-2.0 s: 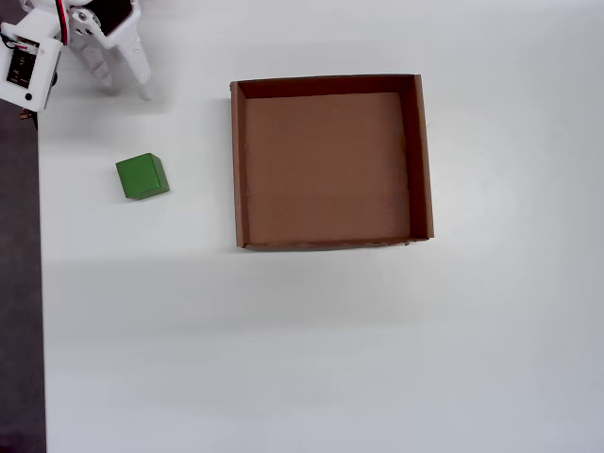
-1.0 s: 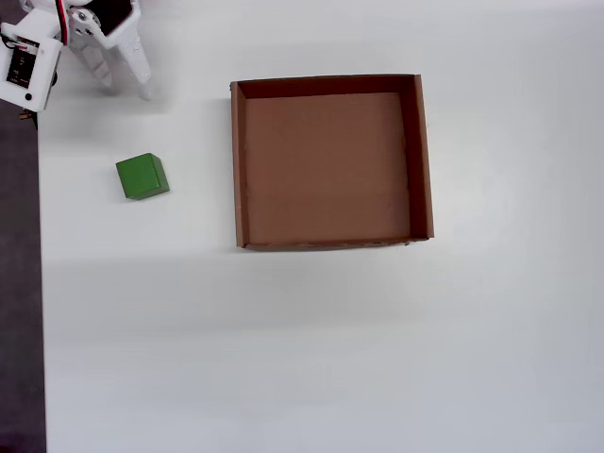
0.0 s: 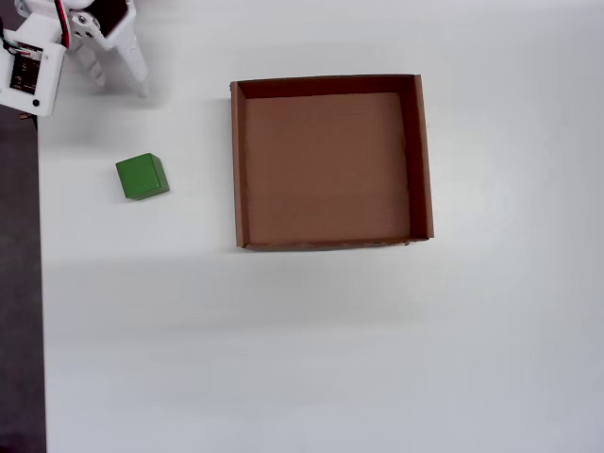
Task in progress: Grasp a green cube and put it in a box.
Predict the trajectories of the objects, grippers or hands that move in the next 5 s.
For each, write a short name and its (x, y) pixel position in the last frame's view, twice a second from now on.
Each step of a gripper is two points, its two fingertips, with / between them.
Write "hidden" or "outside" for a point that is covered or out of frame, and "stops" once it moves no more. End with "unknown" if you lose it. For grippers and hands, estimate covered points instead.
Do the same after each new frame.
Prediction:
gripper: (99, 88)/(111, 99) (85, 107)/(99, 116) (81, 114)/(105, 127) (83, 125)/(110, 136) (84, 153)/(111, 163) (101, 167)/(129, 173) (104, 172)/(132, 176) (104, 192)/(132, 196) (106, 192)/(134, 195) (112, 199)/(140, 201) (113, 202)/(140, 205)

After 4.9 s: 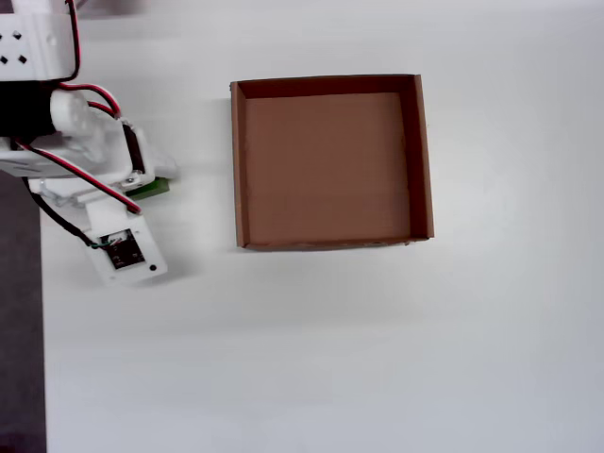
green cube: (142, 176) (139, 177) (135, 168) hidden hidden hidden (294, 137) stops
gripper: (113, 202)/(140, 205) (114, 203)/(138, 206) (112, 200)/(123, 201) (138, 173)/(150, 174) (267, 176)/(279, 174) (274, 189)/(284, 187) (287, 168)/(297, 165) (286, 166)/(297, 163) (228, 188)/(249, 189) (104, 122)/(121, 133) (96, 75)/(109, 87)

